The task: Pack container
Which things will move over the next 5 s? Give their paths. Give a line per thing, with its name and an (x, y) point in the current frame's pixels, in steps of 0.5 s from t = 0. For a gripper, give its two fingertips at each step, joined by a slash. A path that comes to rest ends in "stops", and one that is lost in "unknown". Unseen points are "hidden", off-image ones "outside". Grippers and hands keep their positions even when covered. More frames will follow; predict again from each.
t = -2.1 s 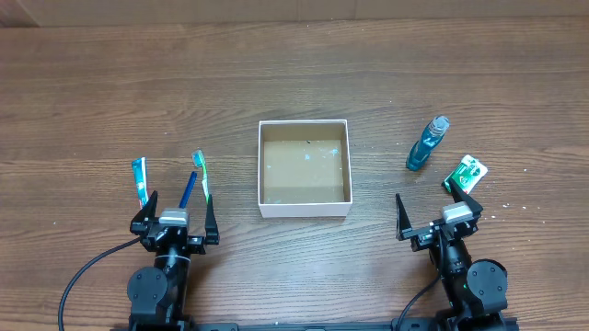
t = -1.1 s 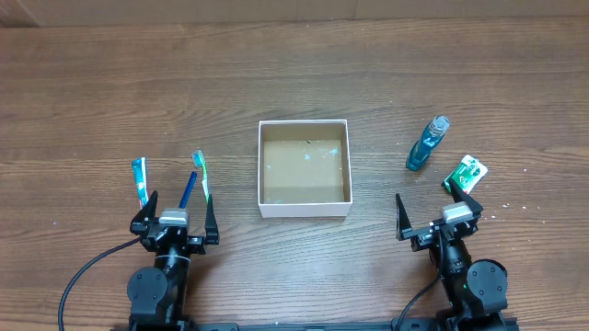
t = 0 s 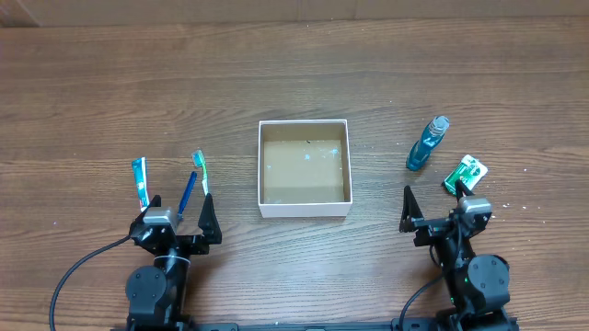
blue mouthwash bottle: (427, 143) (427, 143) (427, 143) (427, 143) (427, 143) (427, 143) (427, 143) (427, 143) (428, 144) (402, 119) (335, 134)
robot's left gripper: (160, 197)/(208, 195) (150, 179)/(201, 175) (150, 160)/(203, 153) (156, 166)/(208, 159) stops
robot's right gripper: (407, 187)/(455, 182) (403, 143)/(453, 141) (421, 108)/(471, 116) (427, 91)/(475, 109) (425, 120)/(465, 145) (420, 130)/(460, 153) (417, 129)/(452, 147) (425, 135)/(443, 143) (426, 137)/(441, 143) (391, 111)/(408, 112) (295, 142)/(313, 137)

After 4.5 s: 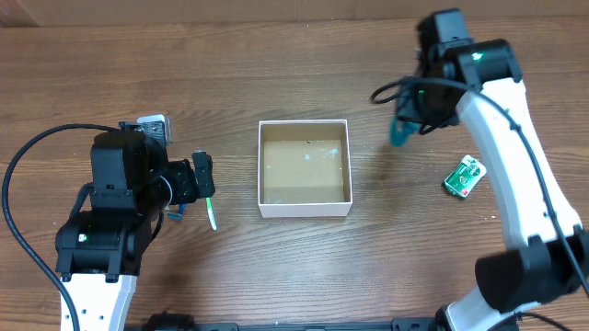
blue mouthwash bottle: (407, 118) (340, 133) (285, 146) stops
green soap packet: (466, 176) (466, 176) (466, 176) (466, 176) (466, 176) (466, 176) (466, 176) (466, 176) (466, 178) (407, 154) (345, 145)
robot's right gripper: (398, 112)/(415, 114) (297, 141)/(315, 136) (282, 147)/(298, 144) (270, 149)/(305, 143) (287, 105)/(338, 101) (479, 99)/(519, 134) (457, 153)/(493, 180) (448, 167)/(484, 191) (457, 175)/(474, 187) (432, 130)/(453, 138) (325, 143)/(346, 141)

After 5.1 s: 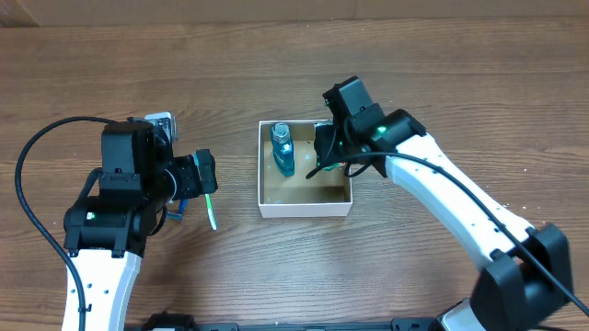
green toothbrush: (206, 189) (206, 189) (206, 189) (206, 189) (206, 189) (206, 189) (206, 189) (206, 189) (210, 189) (215, 189) (244, 175)
robot's left gripper: (162, 168)/(212, 161) (162, 169)/(212, 161) (162, 171)/(212, 163) (165, 195)/(214, 185) (189, 200)/(230, 188) (195, 198)/(227, 189) (190, 202)/(228, 192) (205, 194)/(244, 188) (205, 196)/(238, 189) (215, 192)/(217, 191) (215, 150)/(216, 150)
robot's right gripper: (320, 145)/(340, 144) (304, 149)/(340, 145) (349, 103)/(401, 104) (446, 142)/(492, 167) (442, 147)/(488, 172) stops

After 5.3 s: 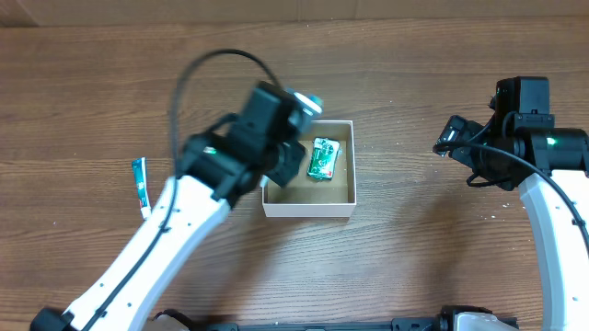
green toothbrush: (283, 155) (308, 178) (310, 181) (313, 184) stops
blue razor: hidden (182, 195) (182, 195) (182, 195) (182, 195) (186, 197) (204, 182) (267, 165) (308, 182) (308, 188) (308, 188)
robot's left gripper: (286, 146)/(287, 147) (307, 175)/(307, 176) (281, 176)/(305, 199) (155, 148)/(206, 150) (169, 189)/(211, 189) (183, 192)/(204, 193) (197, 190)/(198, 190) (294, 157)/(295, 158) (302, 162)/(310, 171) (231, 134)/(275, 156) (105, 187)/(149, 162)

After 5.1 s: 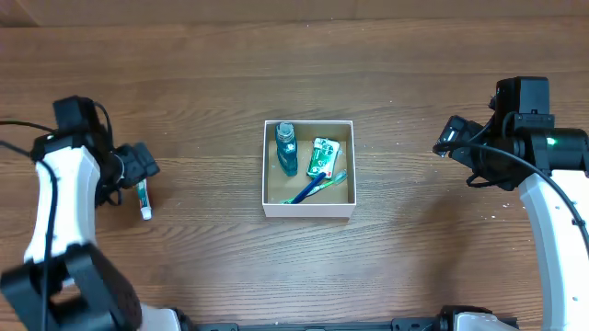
blue razor: (308, 188) (308, 188) (308, 188) (308, 188) (308, 188) (310, 194) (313, 199) stops
toothpaste tube: (142, 188) (142, 188) (144, 189) (146, 190) hidden hidden (302, 188) stops
robot's left gripper: (109, 195)/(151, 170) (132, 207)/(170, 187) (149, 199)/(152, 198) (163, 161)/(164, 160) (307, 157)/(308, 158) (304, 183)/(304, 184) (283, 159)/(313, 194) (182, 109)/(238, 118) (147, 114)/(200, 109) (138, 189)/(194, 184) (143, 224)/(197, 218)
robot's right gripper: (441, 143)/(487, 166) (441, 143)/(487, 167) (441, 143)/(487, 167) (441, 144)/(487, 167) (441, 143)/(487, 166) (441, 143)/(487, 166) (441, 137)/(487, 160) (405, 88)/(456, 93) (395, 89)/(444, 93) (418, 150)/(468, 156) (422, 182)/(472, 188)

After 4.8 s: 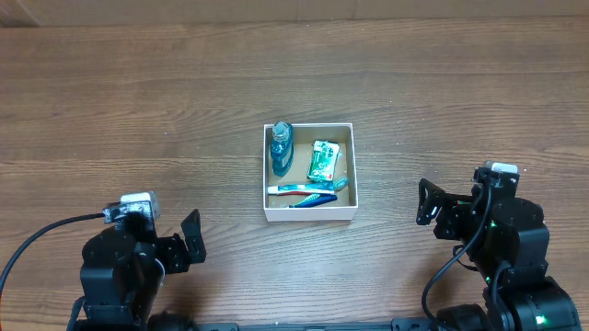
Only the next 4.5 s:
robot's left gripper: (142, 219)/(196, 212) (144, 228)/(197, 221) (144, 228)/(198, 222) (144, 228)/(198, 222) (144, 228)/(198, 222) (147, 230)/(198, 224) (151, 192)/(203, 191) stops
robot's right gripper: (422, 182)/(472, 188) (423, 184)/(472, 190) (417, 190)/(467, 185) (407, 191)/(457, 182) stops

